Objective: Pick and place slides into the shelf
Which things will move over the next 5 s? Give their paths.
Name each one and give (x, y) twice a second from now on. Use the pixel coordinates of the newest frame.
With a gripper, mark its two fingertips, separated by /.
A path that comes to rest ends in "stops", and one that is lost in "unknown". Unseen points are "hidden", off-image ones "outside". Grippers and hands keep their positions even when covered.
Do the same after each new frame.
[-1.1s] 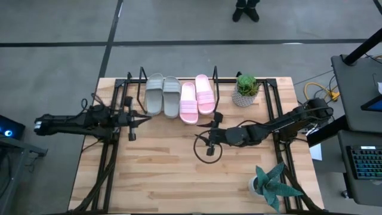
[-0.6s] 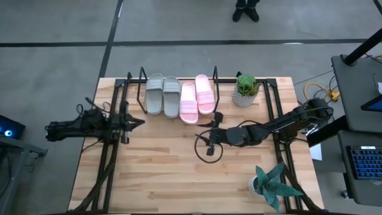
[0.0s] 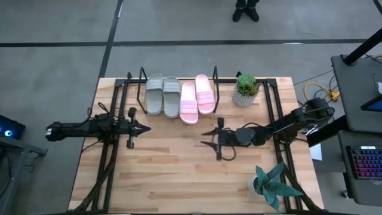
robot's right gripper: (200, 140)/(200, 134) (205, 121)/(205, 121) (231, 117)/(231, 117) (240, 119)/(240, 119) (241, 126)/(241, 126) stops

